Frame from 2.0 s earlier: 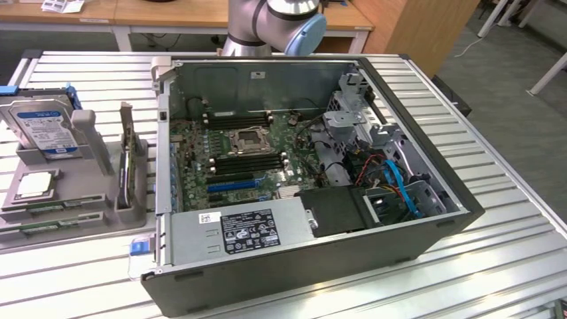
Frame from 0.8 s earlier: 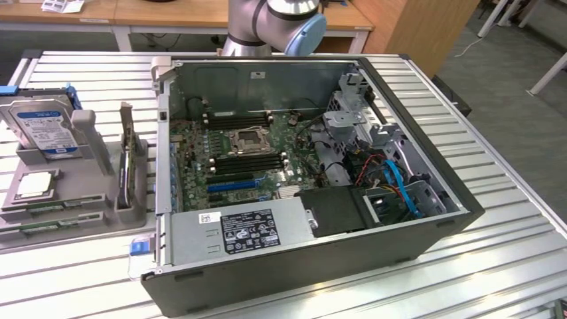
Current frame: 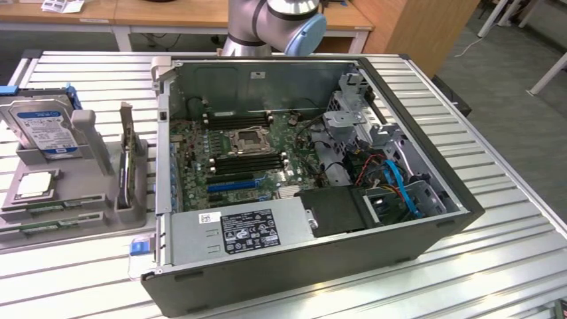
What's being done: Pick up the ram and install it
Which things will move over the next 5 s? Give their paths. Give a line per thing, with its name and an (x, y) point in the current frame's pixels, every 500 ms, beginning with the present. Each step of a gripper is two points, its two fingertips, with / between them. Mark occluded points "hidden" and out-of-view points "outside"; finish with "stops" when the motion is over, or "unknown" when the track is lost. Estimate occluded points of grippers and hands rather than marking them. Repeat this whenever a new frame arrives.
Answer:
black robot gripper: outside outside outside outside outside (1, 135)/(2, 121) (5, 140)/(7, 126) (10, 146)/(14, 132) (16, 153)/(21, 138) (19, 156)/(24, 141) (21, 159)/(27, 144)

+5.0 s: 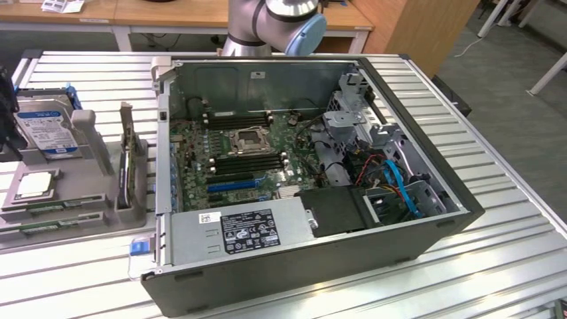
black robot gripper: (21, 159)/(27, 144) (23, 162)/(29, 147) (26, 165)/(31, 150) (28, 167)/(33, 152) (30, 169)/(34, 155) (32, 171)/(36, 157) (33, 174)/(37, 159) (34, 174)/(38, 160) (34, 175)/(38, 161) stops

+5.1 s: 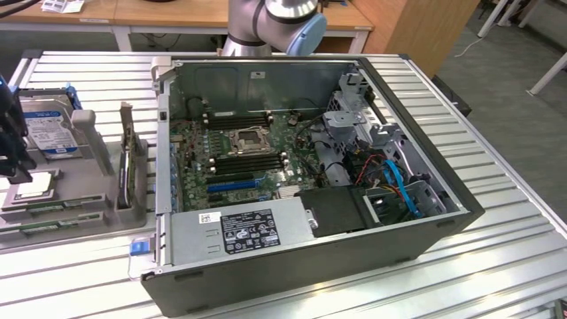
black robot gripper: (32, 180)/(36, 166) (31, 182)/(35, 168) (30, 185)/(34, 171) (29, 188)/(33, 173) (28, 190)/(32, 175) (27, 192)/(32, 177) (27, 193)/(32, 178) (27, 193)/(32, 178) (29, 195)/(34, 180) (31, 198)/(35, 183) (32, 200)/(36, 185)

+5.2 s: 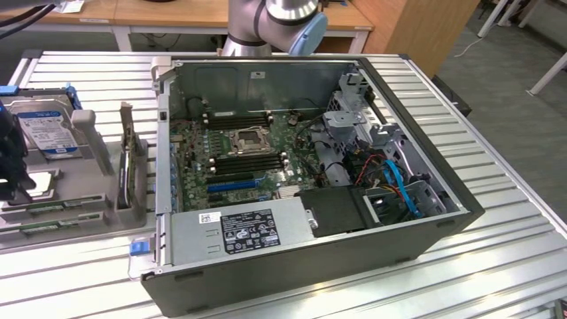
black robot gripper: (32, 201)/(36, 186) (33, 203)/(37, 188) (33, 204)/(38, 189) (34, 206)/(38, 191) (35, 207)/(39, 192) (36, 209)/(40, 194) (37, 211)/(41, 195) (37, 213)/(42, 197) (38, 214)/(43, 199) stops

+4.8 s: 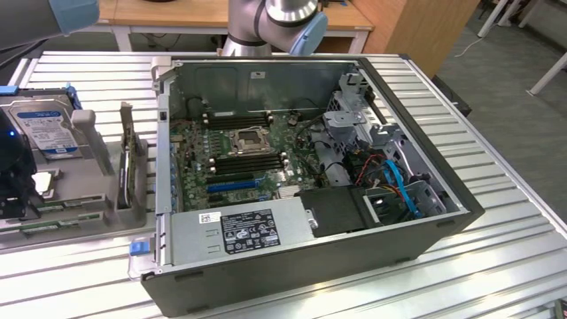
black robot gripper: (40, 217)/(44, 202) (41, 218)/(45, 203) (41, 218)/(46, 203) (43, 218)/(47, 203) (48, 217)/(52, 202) (53, 217)/(57, 202) (58, 216)/(61, 202) (61, 216)/(65, 201) stops

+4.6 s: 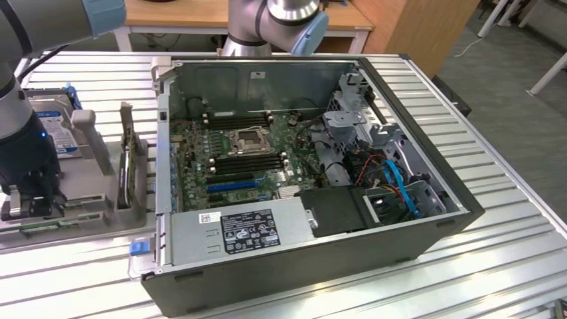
black robot gripper: (64, 215)/(67, 200) (65, 217)/(68, 202) (66, 218)/(69, 203) (67, 220)/(70, 204) (68, 221)/(71, 206) (69, 222)/(72, 207) stops

